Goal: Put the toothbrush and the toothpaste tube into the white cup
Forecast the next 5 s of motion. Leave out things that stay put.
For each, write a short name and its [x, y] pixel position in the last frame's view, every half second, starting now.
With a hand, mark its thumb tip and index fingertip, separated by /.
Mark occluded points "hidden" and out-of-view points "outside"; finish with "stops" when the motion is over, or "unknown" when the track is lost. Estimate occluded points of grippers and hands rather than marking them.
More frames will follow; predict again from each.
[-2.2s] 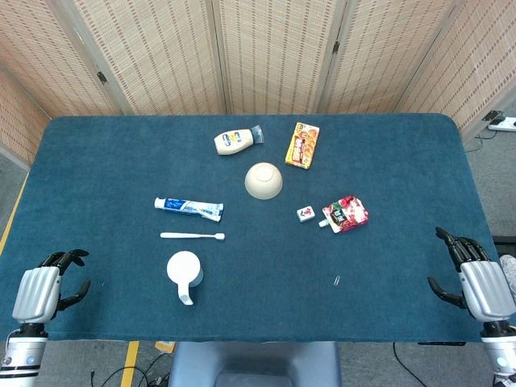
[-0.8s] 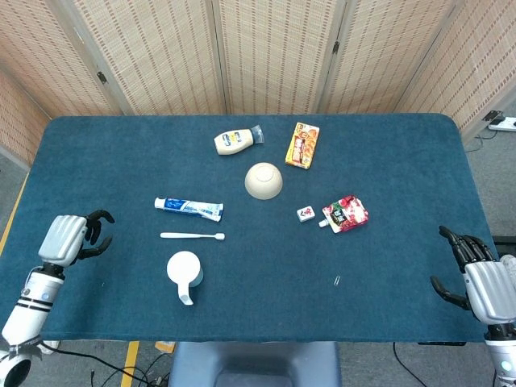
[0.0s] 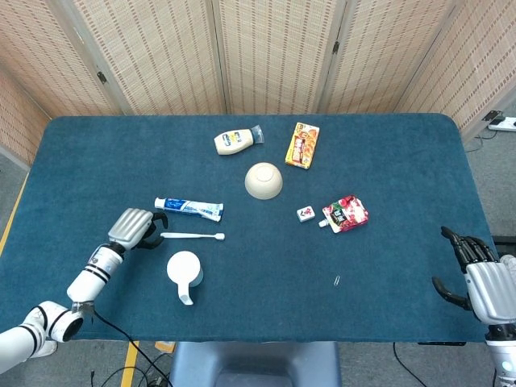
white toothbrush: [193, 235] [193, 235] [193, 235] [193, 235] [191, 234] [183, 227] [183, 228] [198, 258] [199, 263] [195, 264] [194, 268]
left robot hand: [163, 237]/[167, 227] [178, 239]/[183, 228] [189, 240]/[193, 230] [193, 240]/[196, 231] [191, 239]/[195, 231] [181, 231]/[184, 223] [183, 232]/[184, 224] [201, 262]/[204, 253] [201, 267]/[202, 258] [192, 268]/[194, 259] [187, 269]/[193, 256]
right robot hand: [433, 278]/[442, 227] [436, 279]/[445, 228] [439, 279]/[449, 229] [442, 280]/[453, 229] [443, 281]/[454, 230] [440, 280]/[451, 230] [435, 280]/[445, 229] stops

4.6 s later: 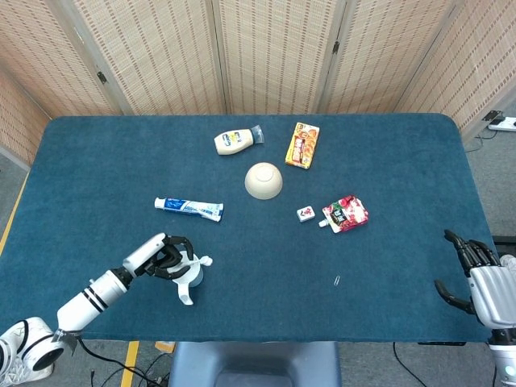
blue and white toothpaste tube: [189, 208] [189, 208] [189, 208] [189, 208] [189, 208] [189, 208] [190, 208] [182, 200] [156, 196] [137, 219] [147, 248]
left robot hand: [189, 268]/[192, 259] [186, 269]/[193, 256] [171, 248]/[185, 227] [156, 216]/[166, 198] [167, 213]/[175, 193] [179, 215]/[185, 195] [185, 217]/[190, 199] [182, 209]/[184, 194] [160, 206]/[160, 190] [141, 229]/[145, 214] [149, 258]/[156, 243]

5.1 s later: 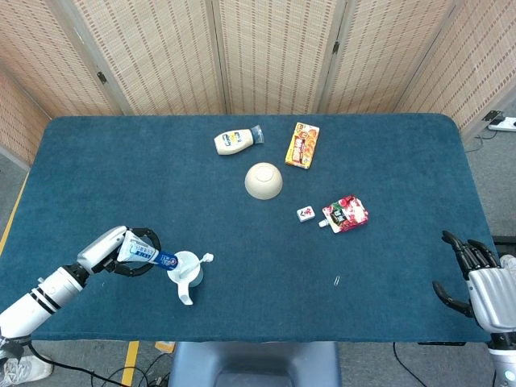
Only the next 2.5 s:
blue and white toothpaste tube: [150, 254] [166, 261] [179, 265] [187, 258] stops
left robot hand: [152, 264]/[159, 248] [166, 271]/[172, 256] [173, 275]/[182, 256] [172, 272]/[188, 241] [134, 234]/[139, 210] [86, 244]/[85, 221]

